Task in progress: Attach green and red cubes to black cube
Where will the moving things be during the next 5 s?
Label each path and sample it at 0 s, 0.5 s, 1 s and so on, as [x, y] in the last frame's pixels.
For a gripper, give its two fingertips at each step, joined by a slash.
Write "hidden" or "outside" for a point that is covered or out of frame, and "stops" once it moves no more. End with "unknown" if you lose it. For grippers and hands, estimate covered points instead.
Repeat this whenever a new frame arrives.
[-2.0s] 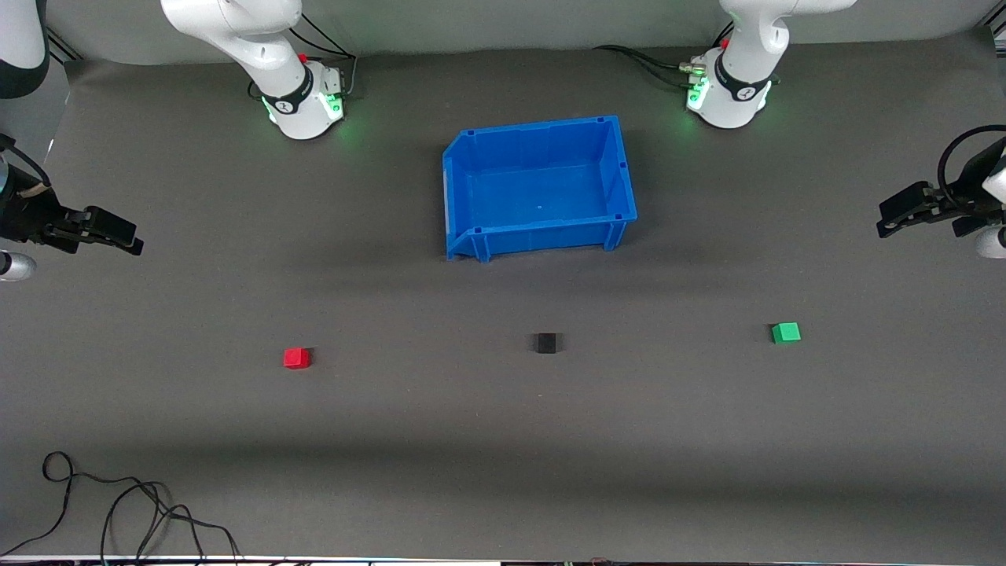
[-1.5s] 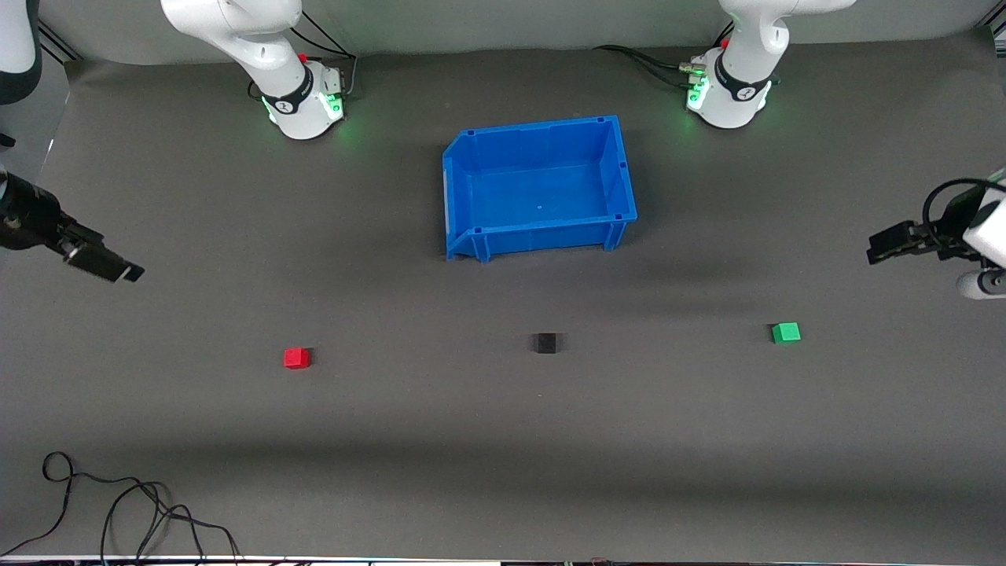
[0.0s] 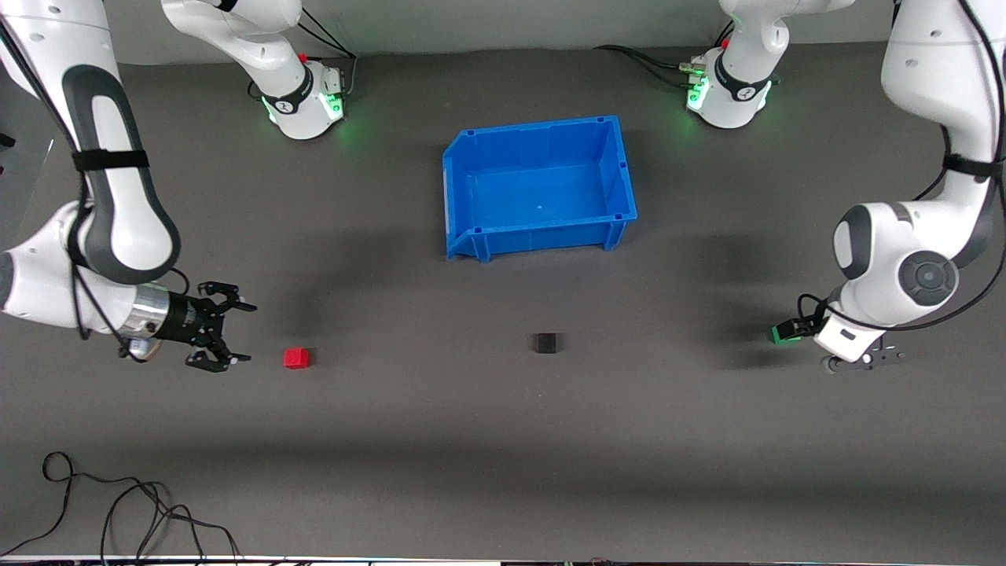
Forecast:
red cube: [297, 358] [297, 358] [297, 358] [297, 358] [296, 363] [318, 364] [391, 352] [466, 344] [505, 338] [514, 340] [521, 343]
green cube: [786, 333] [786, 333] [785, 333] [783, 333] [784, 337] [762, 350] [724, 356] [672, 347] [632, 347] [601, 346] [583, 345]
robot's left gripper: [785, 336]/[829, 328] [769, 342]/[806, 334] [769, 343]/[802, 338] [773, 343]/[794, 340] [779, 348]/[796, 346] [761, 363]/[775, 354] [724, 370]/[731, 354] [674, 357]/[675, 339] [635, 354]/[632, 336] [612, 359]/[608, 342] [587, 355]/[584, 338]
robot's right gripper: [254, 311]/[248, 357] [287, 325]/[280, 366] [294, 338]/[288, 378] [298, 345]/[293, 376] [298, 355]/[295, 372] [316, 359]/[314, 377] [394, 343]/[392, 362] [471, 339]/[469, 357] [510, 332]/[510, 349] [514, 335]/[514, 353] [524, 335]/[524, 352]

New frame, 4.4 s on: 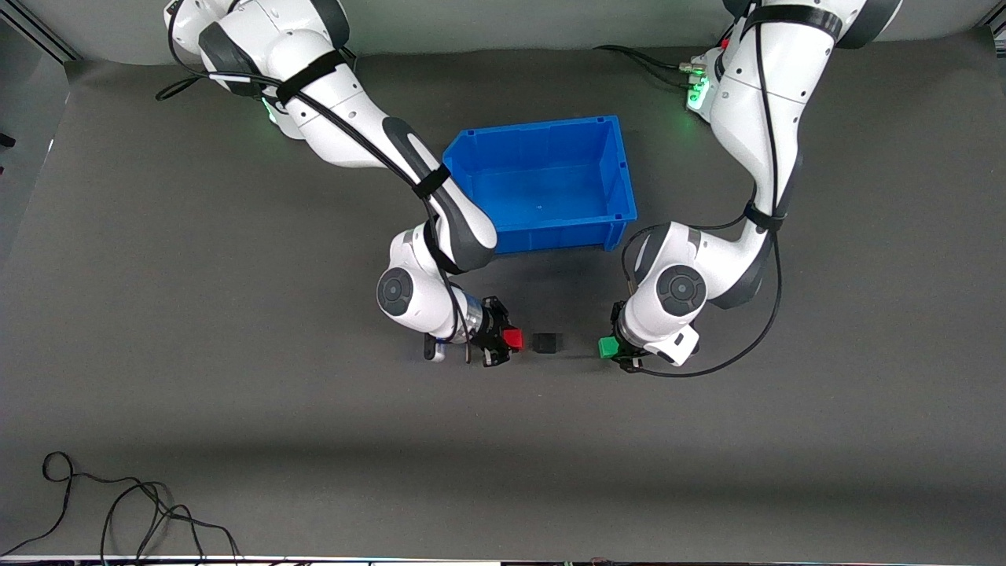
red cube: [512, 338] [519, 343] [526, 343] [533, 343] stops
green cube: [608, 346] [585, 346] [578, 344] [571, 342] stops
robot's left gripper: [616, 356]/[613, 339] [591, 356]/[588, 339] [579, 354]/[576, 337] [576, 353]/[573, 336] [572, 356]/[568, 331] [603, 380]/[601, 336] [698, 373]/[704, 324] [795, 335]/[825, 291] [856, 287]/[907, 260] [868, 249]/[933, 242] [866, 232]/[937, 237]
robot's right gripper: [513, 333]/[514, 350] [520, 336]/[521, 353] [530, 334]/[531, 351] [532, 336]/[533, 353] [531, 325]/[531, 363] [498, 342]/[499, 385] [392, 332]/[407, 377] [279, 312]/[309, 351] [191, 281]/[232, 308] [102, 264]/[150, 277] [85, 252]/[140, 259]

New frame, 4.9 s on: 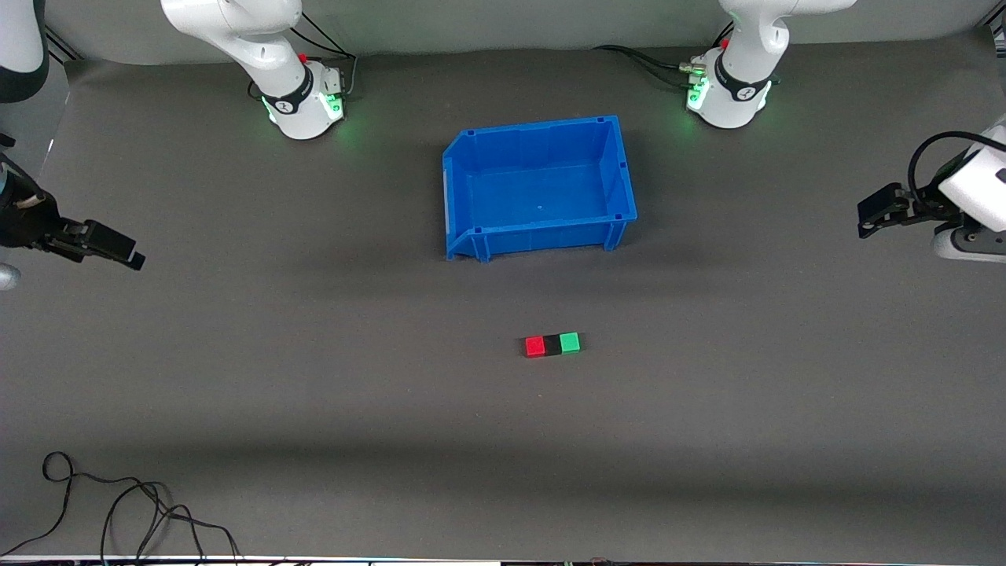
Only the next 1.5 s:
robot's right gripper: [86, 256]/[140, 263] [78, 239]/[138, 239] stops

